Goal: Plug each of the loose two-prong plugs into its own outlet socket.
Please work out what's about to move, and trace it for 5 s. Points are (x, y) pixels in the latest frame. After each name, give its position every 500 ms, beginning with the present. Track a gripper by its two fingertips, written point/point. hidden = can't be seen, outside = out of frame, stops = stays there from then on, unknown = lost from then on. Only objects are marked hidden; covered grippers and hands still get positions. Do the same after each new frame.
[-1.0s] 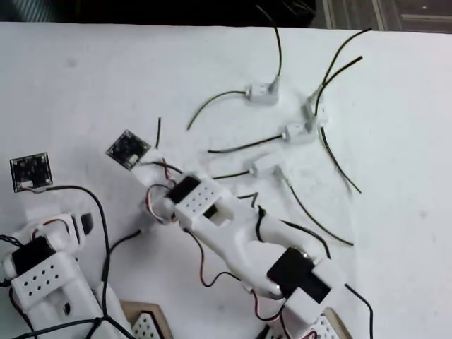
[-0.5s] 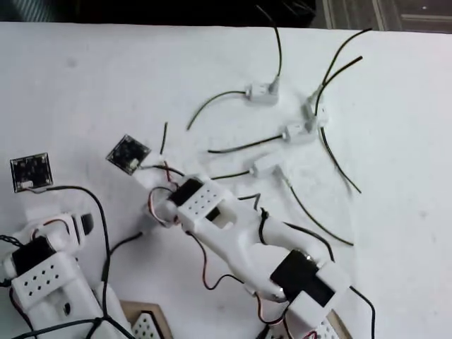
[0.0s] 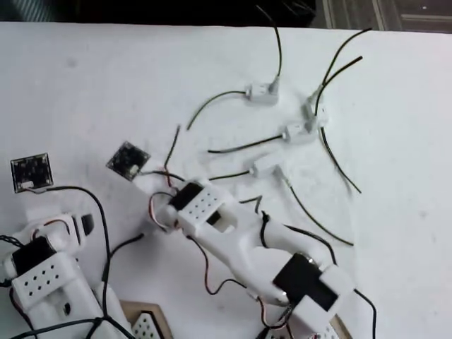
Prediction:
white outlet socket with cord: (159, 224) (159, 225) (158, 225) (157, 222) (166, 200) (175, 178) (199, 156) (227, 135) stops
left gripper: (91, 228)/(89, 217) (91, 228)/(89, 217) (90, 227)/(88, 215) (91, 227)/(88, 215) (91, 226)/(89, 215) (92, 226)/(90, 215) (94, 226)/(92, 215) (97, 227)/(95, 215) (99, 213)/(95, 203) (110, 202)/(103, 192) (125, 204)/(117, 196)
right gripper: (162, 219)/(172, 210) (164, 221)/(174, 212) (161, 223)/(171, 214) (162, 218)/(172, 209) (172, 196)/(182, 187) (182, 174)/(191, 165) (206, 149)/(218, 141) (233, 124)/(249, 117) (268, 166)/(284, 162) (290, 202)/(304, 200) (284, 225)/(297, 222)

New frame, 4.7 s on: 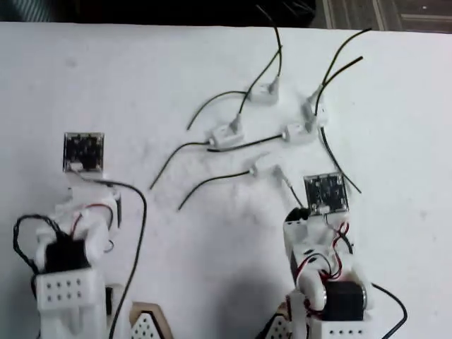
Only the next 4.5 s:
left gripper: (119, 199)/(111, 190) (129, 208)/(121, 201) (133, 217)/(125, 210) (136, 226)/(127, 219) (138, 234)/(130, 227) stops
right gripper: (291, 213)/(304, 210) (280, 233)/(292, 230) (277, 238)/(289, 235) stops

